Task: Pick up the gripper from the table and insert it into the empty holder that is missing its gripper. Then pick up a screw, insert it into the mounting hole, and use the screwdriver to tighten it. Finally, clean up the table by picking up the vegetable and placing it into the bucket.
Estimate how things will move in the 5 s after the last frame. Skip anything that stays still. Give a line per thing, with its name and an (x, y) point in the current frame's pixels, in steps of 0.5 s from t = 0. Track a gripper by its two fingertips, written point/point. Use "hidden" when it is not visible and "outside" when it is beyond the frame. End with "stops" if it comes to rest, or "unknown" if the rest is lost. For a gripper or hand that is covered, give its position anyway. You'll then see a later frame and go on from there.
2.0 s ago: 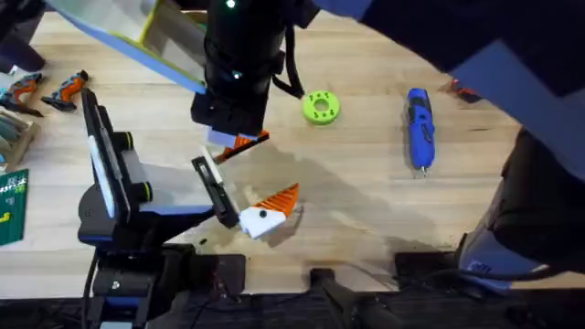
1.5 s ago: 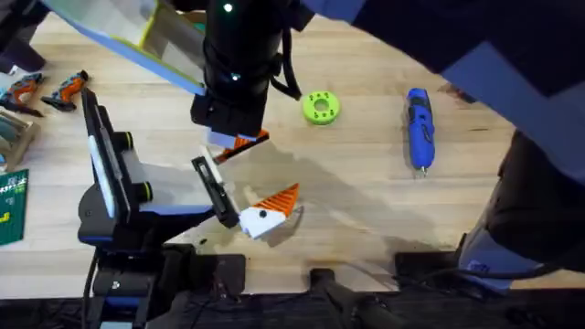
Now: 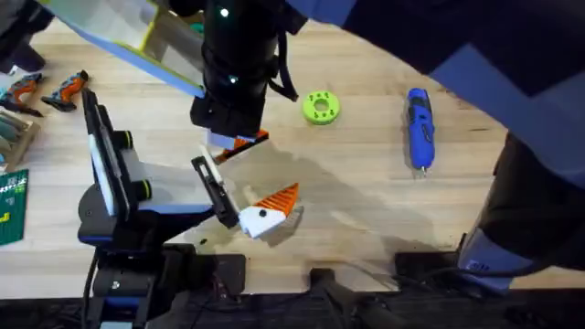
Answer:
robot's right gripper: (227, 134)/(227, 134) (228, 133)/(228, 133) (228, 136)/(228, 136) (227, 135)/(227, 135) (224, 135)/(224, 135) (223, 138)/(223, 138) (221, 156)/(233, 112) (232, 111)/(253, 65) (288, 99)/(319, 70) (410, 93)/(454, 94) (433, 87)/(481, 96)

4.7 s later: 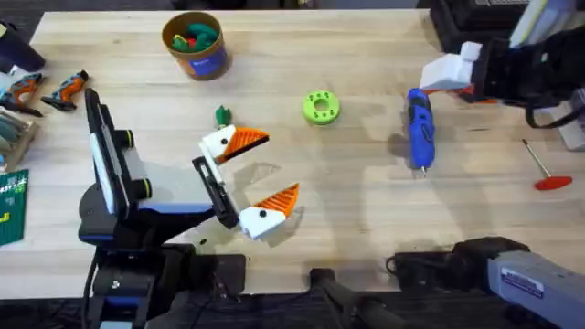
blue electric screwdriver: (420, 130) (420, 130) (420, 130) (420, 130) (420, 130) (420, 130) (420, 130) (421, 101) (422, 72) (423, 44) hidden
small black screw: (224, 142) (224, 142) (234, 160) (235, 163) stops
robot's left gripper: (270, 139)/(298, 183) (270, 139)/(298, 183) (281, 156)/(287, 165) (284, 160)/(284, 160) stops
robot's right gripper: (429, 89)/(475, 96) (433, 87)/(481, 96) (433, 87)/(481, 96) (417, 94)/(463, 102) (405, 105)/(448, 107) (402, 118)/(441, 118) (405, 121)/(433, 120) (417, 118)/(420, 118) (420, 116)/(420, 116) (422, 22)/(422, 22) outside

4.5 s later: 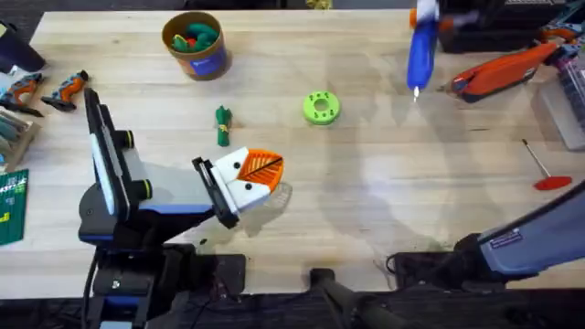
blue electric screwdriver: (423, 44) hidden hidden hidden (289, 5) (277, 13) (243, 47) (220, 64) (209, 65) (201, 67) (198, 72)
robot's right gripper: (422, 22)/(422, 22) outside outside outside outside outside outside (184, 11)/(184, 11) (176, 38)/(176, 38) (172, 61)/(172, 61) (172, 72)/(172, 72)

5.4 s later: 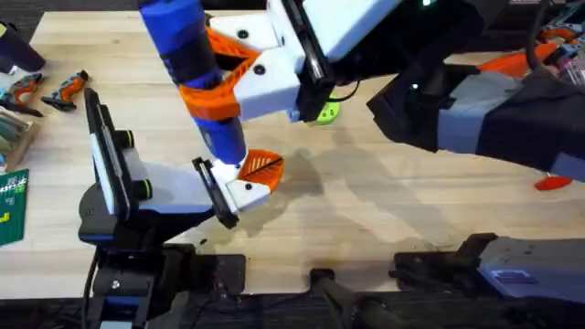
blue electric screwdriver: (196, 75) (195, 77) (195, 80) (252, 74) (324, 65) (384, 63) (393, 83) (399, 95) stops
small black screw: (237, 165) (237, 165) (237, 165) (237, 165) (237, 165) (237, 165) (237, 165) (230, 153) (204, 134) hidden hidden
robot's left gripper: (284, 161)/(284, 161) (284, 161)/(284, 161) (284, 160)/(284, 160) (284, 161)/(284, 161) (284, 161)/(284, 161) (284, 161)/(284, 161) (284, 161)/(284, 161) (279, 152)/(289, 169) (256, 125)/(290, 162) (202, 102)/(252, 116) (183, 90)/(232, 92)
robot's right gripper: (171, 75)/(171, 75) (172, 79)/(172, 79) (173, 82)/(173, 82) outside outside (369, 62)/(369, 62) (383, 94)/(383, 94) (382, 84)/(398, 47) outside (396, 21)/(462, 9) (395, 111)/(448, 110)

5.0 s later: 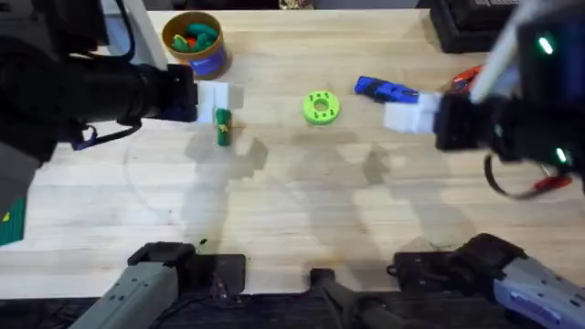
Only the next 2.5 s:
green toy vegetable: (223, 126) (223, 126) (223, 126) (220, 115) (201, 58) (182, 11)
robot's left gripper: (183, 90)/(232, 92) (185, 114)/(228, 116) (204, 119)/(238, 118) (228, 124)/(228, 124) (196, 23)/(196, 23) outside
robot's right gripper: (395, 111)/(448, 110) (420, 127)/(471, 130) stops

